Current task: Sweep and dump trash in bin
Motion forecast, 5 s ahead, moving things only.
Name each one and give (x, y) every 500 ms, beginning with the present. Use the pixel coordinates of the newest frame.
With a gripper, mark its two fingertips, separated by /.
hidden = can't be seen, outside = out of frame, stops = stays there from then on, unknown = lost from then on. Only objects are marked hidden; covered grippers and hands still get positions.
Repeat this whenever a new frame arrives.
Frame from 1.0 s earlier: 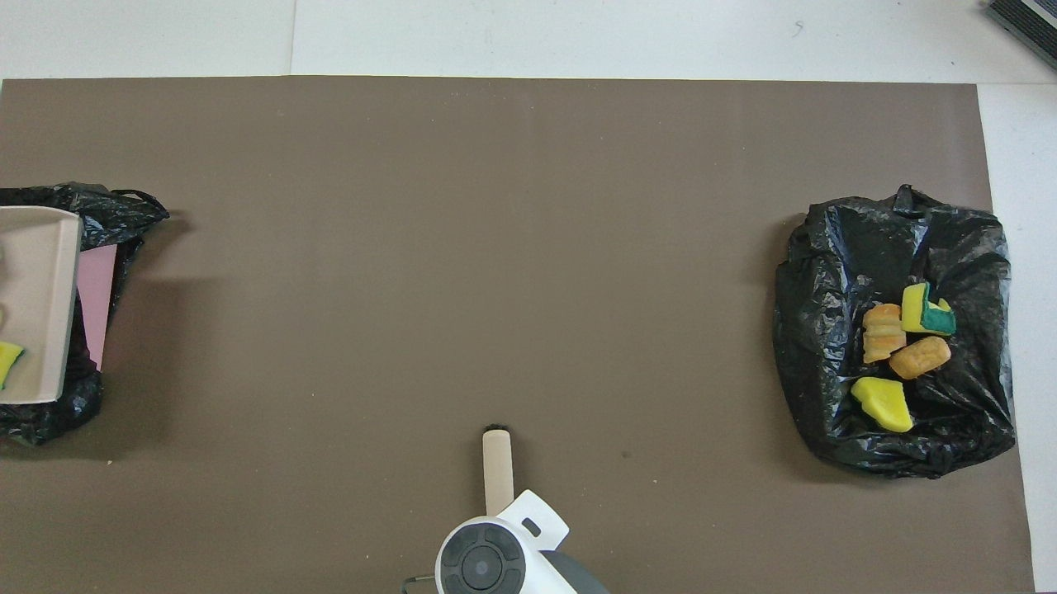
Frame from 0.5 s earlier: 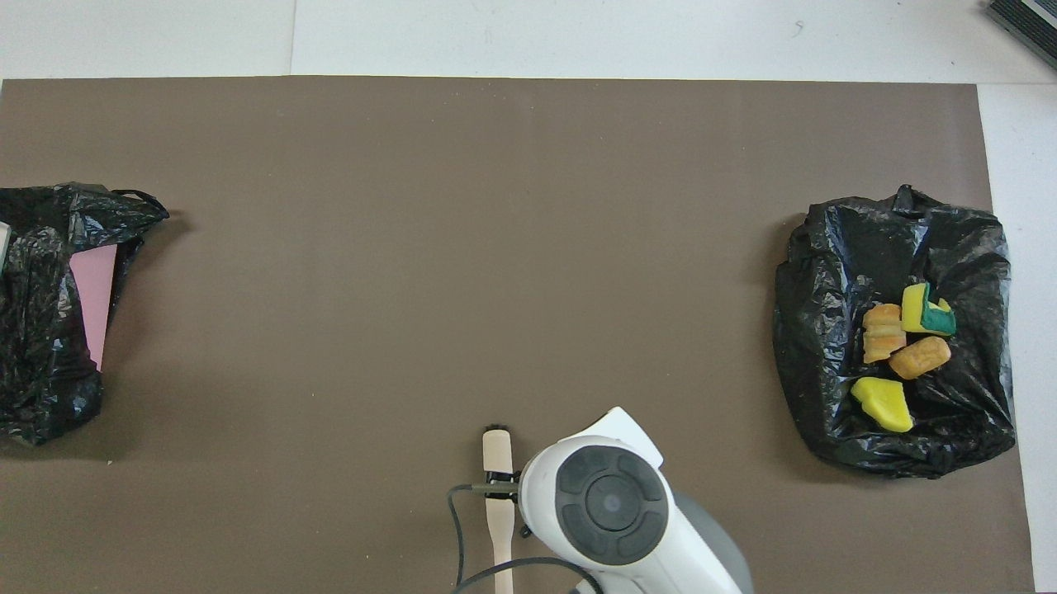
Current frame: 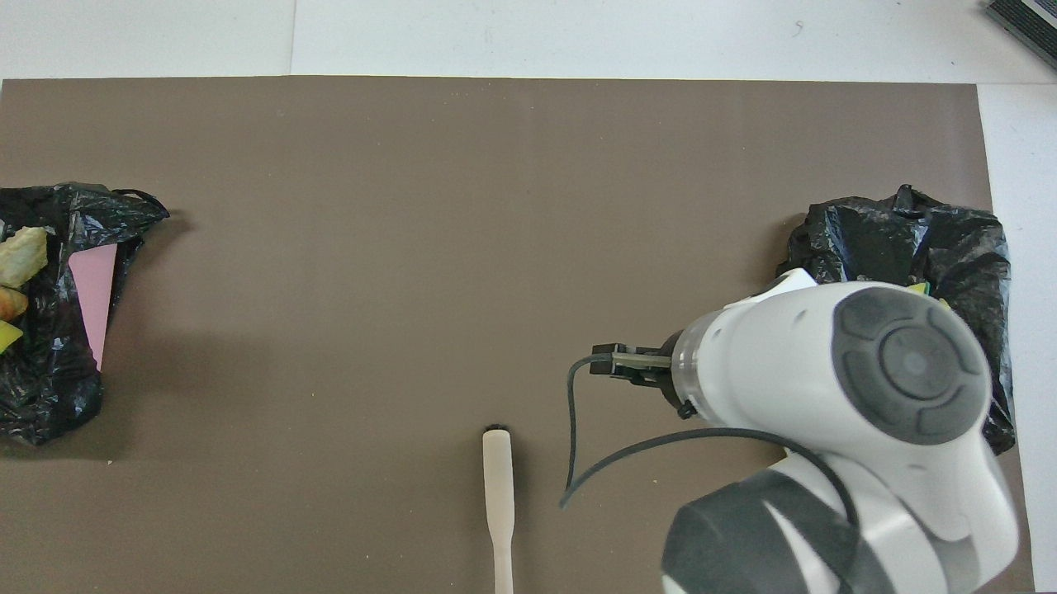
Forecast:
beige dustpan: hidden hidden (10, 277) (91, 254) (212, 238) (335, 227) (416, 234) (485, 251) stops
robot's left gripper: outside outside outside outside (142, 310)/(121, 296) (313, 315)/(288, 311) (424, 312)/(401, 312) (498, 319)/(478, 320) (496, 284)/(438, 290) (392, 234)/(325, 241) (268, 232)/(198, 235)
robot's right gripper: (693, 379)/(612, 366) (761, 343)/(674, 329) (852, 290)/(759, 276) (906, 252)/(810, 245) (938, 247)/(841, 236) (961, 274)/(863, 264) (979, 278)/(881, 269) (976, 279)/(878, 269) (977, 272)/(880, 262) stops

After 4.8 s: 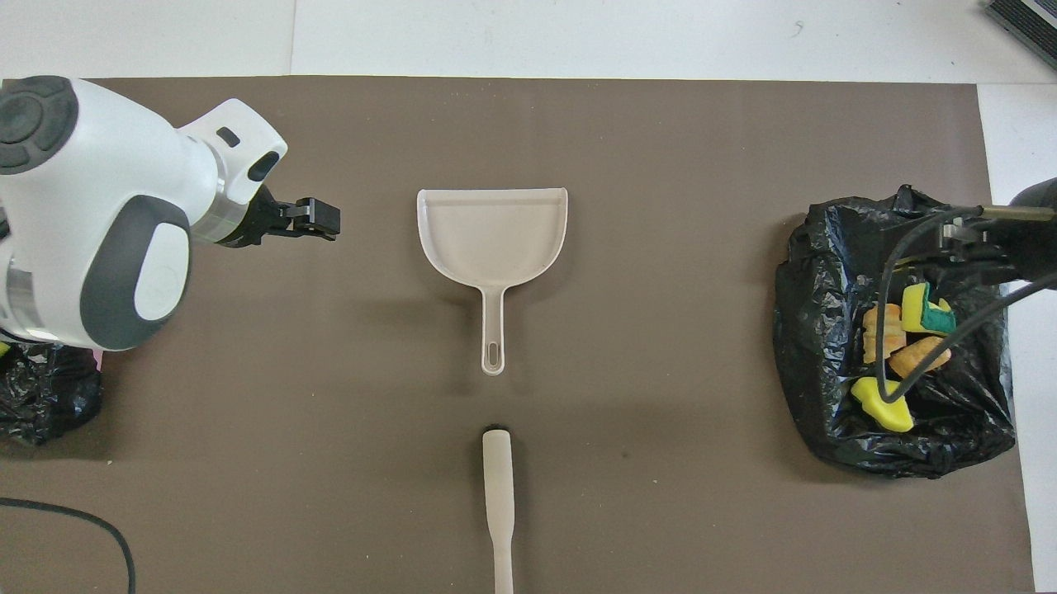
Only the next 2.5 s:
robot's left gripper: (325, 230)/(256, 235) (207, 241)/(134, 245) (149, 277)/(64, 270) (126, 291)/(37, 283) (110, 296)/(17, 285) (106, 298)/(12, 286)
robot's right gripper: (982, 271)/(885, 261) (996, 271)/(899, 259) (1000, 271)/(903, 258) (1008, 272)/(911, 257) stops

